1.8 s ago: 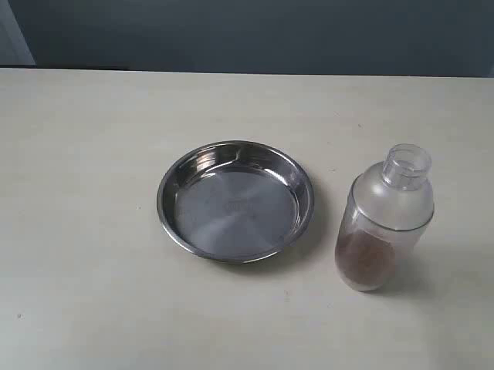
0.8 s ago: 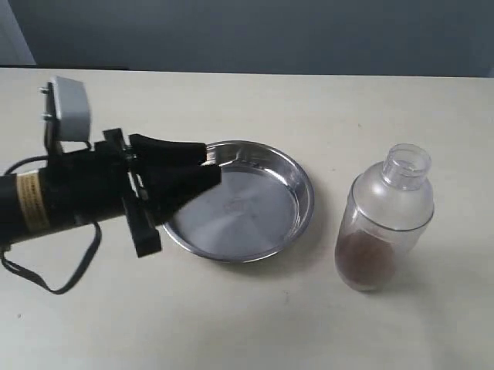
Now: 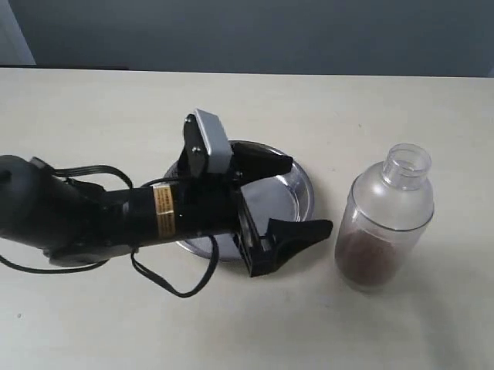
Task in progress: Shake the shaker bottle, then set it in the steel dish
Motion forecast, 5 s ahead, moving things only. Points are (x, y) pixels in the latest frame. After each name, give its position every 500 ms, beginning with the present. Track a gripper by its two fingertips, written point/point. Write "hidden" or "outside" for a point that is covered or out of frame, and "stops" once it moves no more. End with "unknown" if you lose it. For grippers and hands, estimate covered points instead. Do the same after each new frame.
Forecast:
clear plastic shaker bottle: (384, 219) (384, 219) (384, 219) (392, 219) (399, 220) (400, 219) (403, 220) (405, 222) (406, 222) (406, 211) (391, 182)
robot's left gripper: (297, 160)/(336, 220) (338, 182)/(377, 248) (354, 184)/(394, 249) (368, 179)/(410, 238) (400, 190)/(450, 255) (402, 186)/(456, 241) (415, 189)/(470, 246) (412, 204)/(467, 257) (412, 206)/(467, 258) (411, 208)/(461, 252) (393, 155)/(448, 199)

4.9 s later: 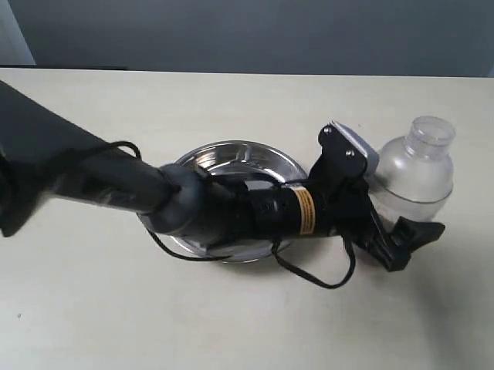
clear plastic shaker bottle: (405, 192) (336, 143) (266, 94) (241, 93) (244, 61) (229, 79) (250, 86) (251, 64) (236, 52) (223, 63) (229, 81)
robot's left gripper: (402, 177)/(455, 223) (369, 81)/(429, 122) (261, 75)/(317, 104) (248, 90)/(303, 120) (219, 96)/(276, 121) (222, 103)/(280, 128) (220, 67)/(284, 88) (236, 73)/(299, 105) (226, 95)/(286, 122) (207, 67)/(273, 89) (227, 97)/(290, 127)

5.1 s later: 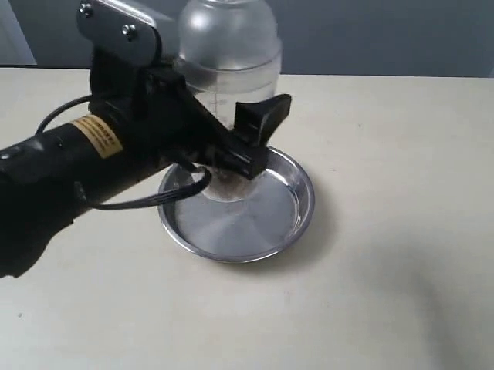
clear plastic shaker bottle: (230, 85) (228, 24) (223, 32) (224, 50) (251, 50) (237, 81) (228, 64) (230, 41) (234, 25) (247, 62) (252, 74)
robot's left gripper: (216, 73)/(283, 98) outside/(314, 32) (231, 7)/(312, 35) (226, 118)/(287, 137) (209, 90)/(272, 105) (244, 65)/(310, 93) (201, 77)/(266, 95) (213, 42)/(283, 60) (227, 105)/(288, 132) (238, 39)/(309, 66) (211, 53)/(277, 66)

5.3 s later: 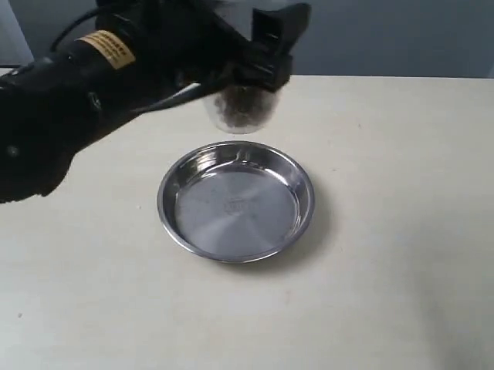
clear plastic shaker bottle: (242, 27) (260, 75) (245, 45) (248, 89) (235, 94) (217, 84) (227, 82) (245, 83) (247, 62) (233, 73) (231, 110)
robot's left gripper: (219, 14)/(292, 30) (222, 88)/(285, 106) (236, 23)/(310, 49) (181, 81)/(244, 87) (232, 57)/(300, 83) (206, 23)/(279, 43) (217, 86)/(282, 106) outside/(312, 16) (191, 86)/(257, 98) (210, 119)/(270, 142) (210, 85)/(274, 102)

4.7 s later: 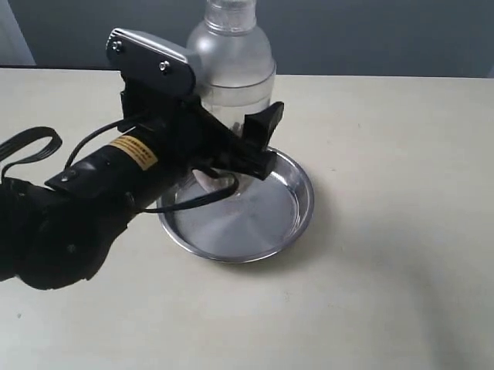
clear plastic shaker bottle: (230, 99) (231, 117) (232, 136) (240, 150) (242, 152) (242, 151) (236, 149) (231, 148) (230, 151) stops
robot's left gripper: (209, 78)/(275, 101) (210, 97)/(273, 111) (210, 128)/(268, 143) (220, 126)/(274, 146) (223, 132)/(276, 151) (227, 135)/(279, 156) (216, 134)/(268, 151) (216, 134)/(269, 151) (207, 125)/(271, 149) (204, 97)/(272, 124) (196, 32)/(261, 57)

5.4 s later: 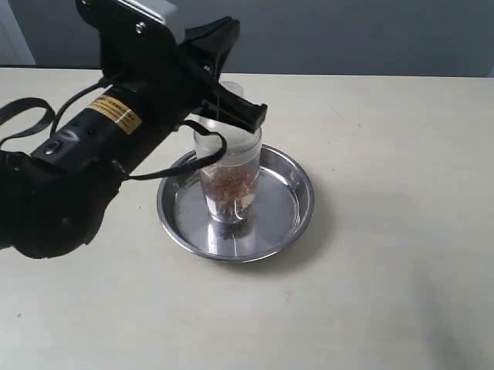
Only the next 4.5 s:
robot's left gripper: (223, 17)/(223, 18) (162, 3)/(162, 3) outside outside outside outside outside outside stops

